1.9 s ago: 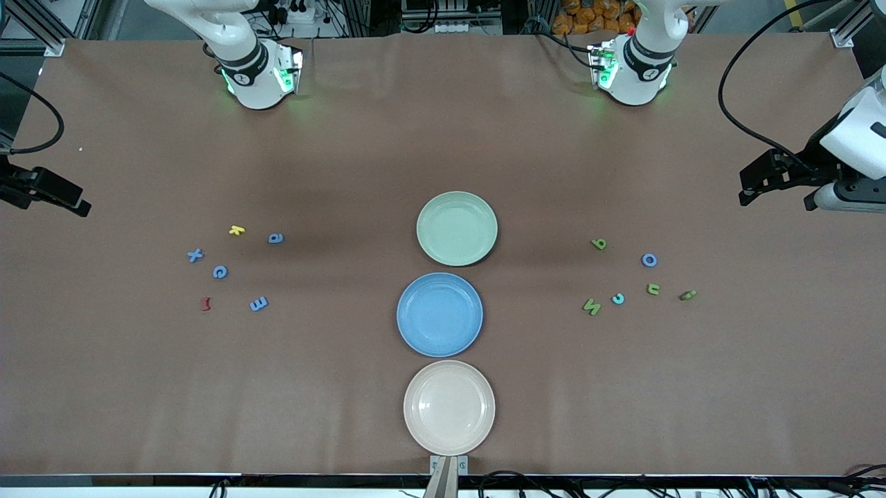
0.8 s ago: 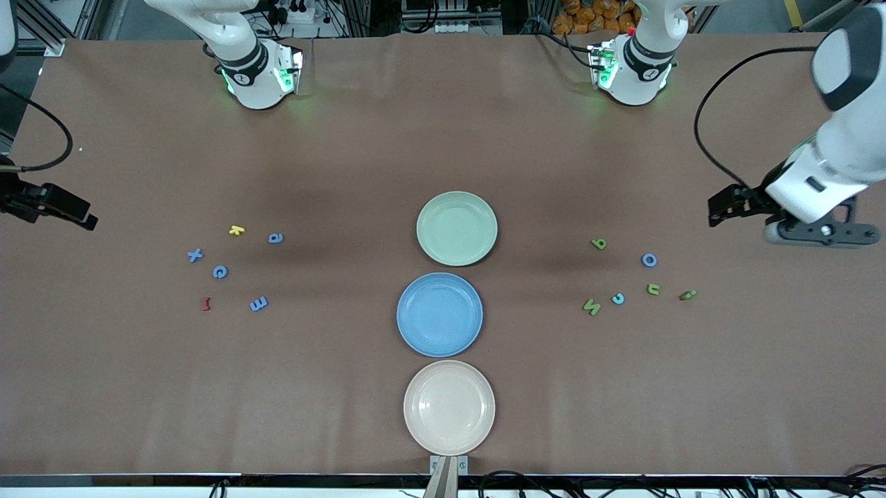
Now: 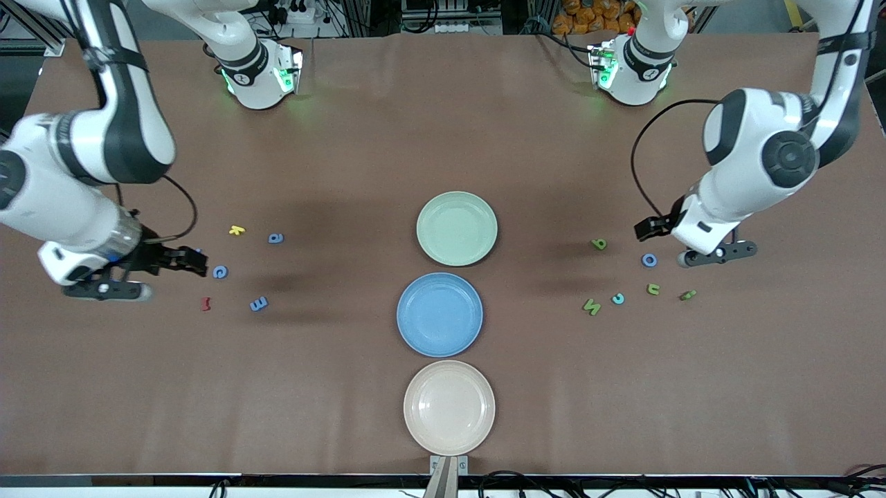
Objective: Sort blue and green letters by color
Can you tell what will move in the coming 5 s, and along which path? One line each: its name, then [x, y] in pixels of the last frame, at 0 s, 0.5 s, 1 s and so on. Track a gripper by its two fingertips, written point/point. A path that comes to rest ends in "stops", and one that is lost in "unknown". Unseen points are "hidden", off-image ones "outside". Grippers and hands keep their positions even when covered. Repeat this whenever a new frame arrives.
blue lowercase letter g: [275, 238] [275, 238] [275, 238] hidden [275, 238] [275, 238] [275, 238] [275, 238] [275, 247] [298, 265] [347, 287]
robot's left gripper: [641, 238]/[681, 231] [609, 248]/[639, 236] [604, 246]/[626, 233] [597, 250]/[615, 236] [593, 250]/[610, 237] [593, 251]/[609, 238] [592, 251]/[607, 240] [593, 250]/[605, 241] [593, 250]/[602, 243] [569, 248]/[576, 242] [525, 247]/[534, 241]
robot's right gripper: [161, 271]/[204, 272] [223, 267]/[261, 267] [245, 253]/[279, 252] [259, 243]/[292, 242] [261, 240]/[293, 239] [262, 236]/[294, 235] [265, 236]/[291, 236] [272, 237]/[285, 237] [271, 243]/[284, 242] [287, 262]/[301, 264] [347, 283]/[361, 285]

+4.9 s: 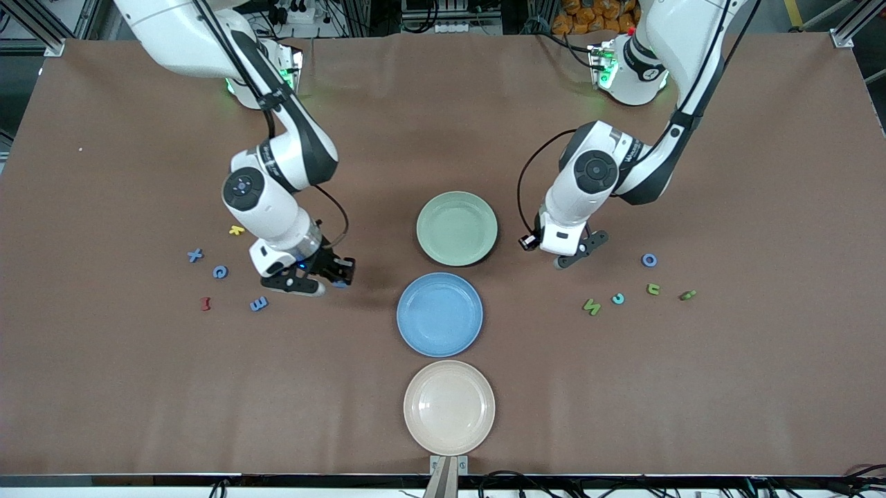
blue lowercase letter g: [338, 284] [393, 303] [425, 317] [437, 326] stops
blue letter E: [259, 303] [259, 303] [259, 303] [259, 303] hidden hidden [259, 303] [259, 303] [259, 303] [259, 303] [293, 303]
robot's left gripper: [530, 247]/[538, 242] [486, 244]/[495, 238] [466, 251]/[475, 244] [462, 266]/[489, 246] [518, 289]/[553, 278] [561, 298]/[600, 304] [583, 297]/[620, 314] [585, 299]/[618, 316] [584, 302]/[611, 316] stops
robot's right gripper: [337, 280]/[350, 282] [391, 302]/[405, 304] [417, 308]/[433, 309] [406, 305]/[441, 307] [346, 326]/[380, 336] [255, 317]/[285, 337] [232, 301]/[252, 331] [248, 291]/[263, 320] [258, 294]/[266, 311] [262, 299]/[266, 307] [271, 302]/[278, 308]

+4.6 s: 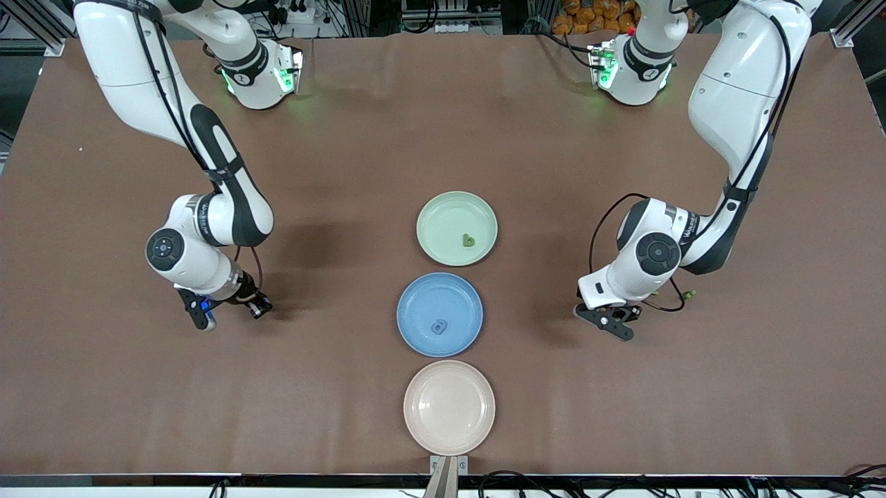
blue letter E: [259, 303] [305, 303] [351, 304] [399, 303] [430, 303] stops
robot's left gripper: [586, 304]/[609, 316] [585, 305]/[605, 315] [589, 309]/[601, 315] [579, 305]/[592, 310] [550, 282]/[564, 285] [517, 263]/[530, 264] [469, 236]/[482, 235] [443, 226]/[456, 224] [432, 232]/[458, 227] [440, 255]/[477, 248] [476, 279]/[517, 278]
robot's right gripper: [263, 300]/[268, 307] [277, 304]/[285, 310] [334, 305]/[344, 309] [394, 301]/[404, 302] [426, 295]/[441, 295] [407, 288]/[442, 288] [337, 294]/[374, 292] [259, 300]/[297, 294] [199, 284]/[236, 277] [184, 274]/[219, 268] [192, 272]/[227, 266]

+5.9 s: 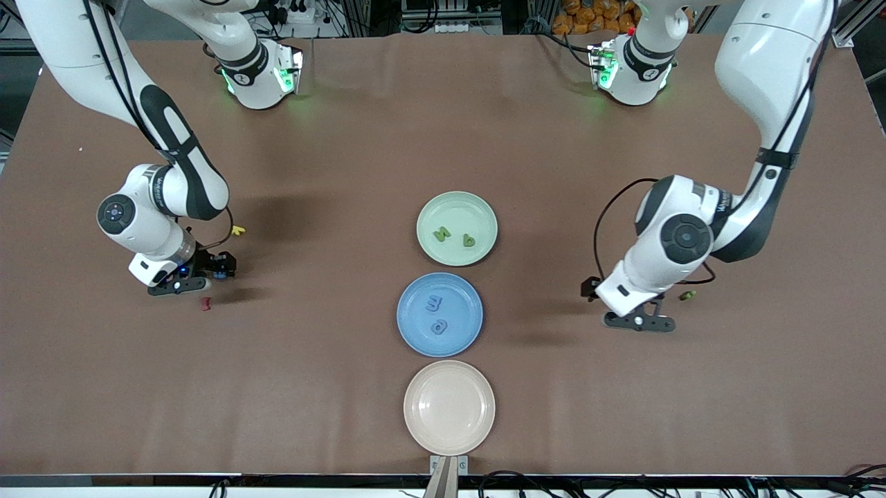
blue round letter G: [220, 273] hidden hidden hidden hidden [422, 290] stops
green letter U: hidden hidden hidden [653, 289] [653, 289] hidden hidden [597, 286] hidden hidden hidden
robot's left gripper: [592, 299]/[633, 302] [616, 294]/[655, 295] [630, 290]/[667, 292] [641, 285]/[674, 288] [639, 286]/[667, 290] [645, 289]/[659, 292] [642, 294]/[652, 296] [615, 292]/[626, 293] [552, 273]/[563, 273] [494, 246]/[504, 244] [463, 232]/[473, 229]
robot's right gripper: [205, 277]/[231, 273] [214, 278]/[227, 276] [240, 284]/[253, 284] [298, 289]/[311, 291] [374, 290]/[387, 292] [408, 296]/[420, 296] [413, 289]/[437, 290] [396, 295]/[430, 297] [324, 297]/[356, 306] [250, 298]/[281, 311] [190, 275]/[215, 296]

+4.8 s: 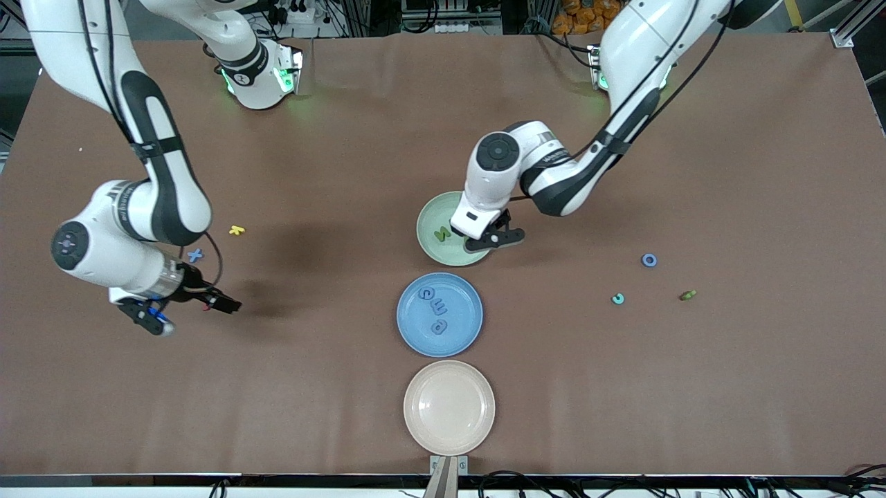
robot's left gripper: [470, 236]/[480, 234] [458, 235]/[475, 230] [476, 265]/[512, 259] [554, 299]/[593, 304] [622, 305]/[660, 319] [655, 301]/[691, 320] [665, 296]/[699, 315] [670, 291]/[700, 309] [679, 295]/[692, 303] [686, 302]/[690, 305] [655, 305]/[659, 307]
robot's right gripper: [209, 287]/[235, 305] [175, 258]/[196, 285] [172, 247]/[189, 274] [175, 237]/[190, 264] [180, 235]/[195, 261] [186, 239]/[199, 264] [192, 250]/[198, 261] [199, 255]/[204, 264] [208, 265]/[214, 272] [252, 281]/[260, 288] [322, 295]/[333, 299]

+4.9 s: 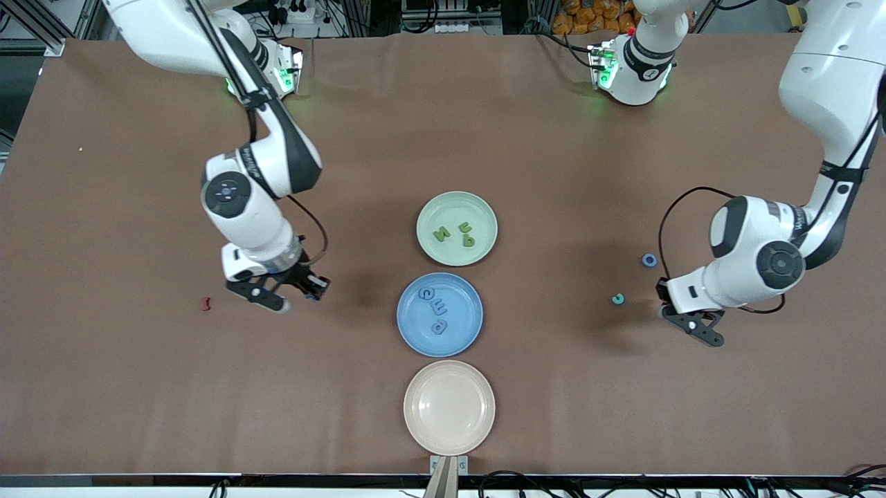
robot's left gripper: [666, 305]/[669, 307] [592, 296]/[596, 297] [537, 277]/[541, 277] [513, 266]/[518, 266] [495, 254]/[499, 253] [475, 238]/[479, 238] [455, 231]/[459, 230] [444, 245]/[473, 240] [475, 271]/[516, 265] [515, 292]/[559, 286] [544, 297]/[588, 291]
robot's right gripper: [308, 292]/[319, 296] [388, 307]/[400, 309] [429, 299]/[442, 299] [411, 298]/[448, 298] [354, 314]/[392, 312] [267, 323]/[307, 317] [192, 313]/[234, 307] [140, 274]/[183, 274] [75, 229]/[125, 232] [10, 200]/[69, 205] [20, 188]/[79, 192]

